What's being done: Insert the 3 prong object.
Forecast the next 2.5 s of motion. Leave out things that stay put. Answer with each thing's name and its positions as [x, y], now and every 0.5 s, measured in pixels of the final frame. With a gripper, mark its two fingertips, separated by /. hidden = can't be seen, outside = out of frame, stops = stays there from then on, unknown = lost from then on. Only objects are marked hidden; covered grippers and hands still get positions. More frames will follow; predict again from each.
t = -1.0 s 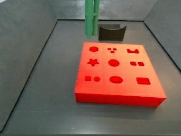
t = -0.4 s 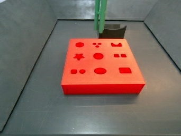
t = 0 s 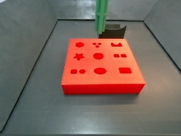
green three-prong peg: [102, 15] [103, 14] [101, 16] [101, 18] [99, 22] [97, 24]
gripper: outside outside outside [106, 6]/[94, 6] [105, 13]/[93, 12] [101, 17]/[90, 15]

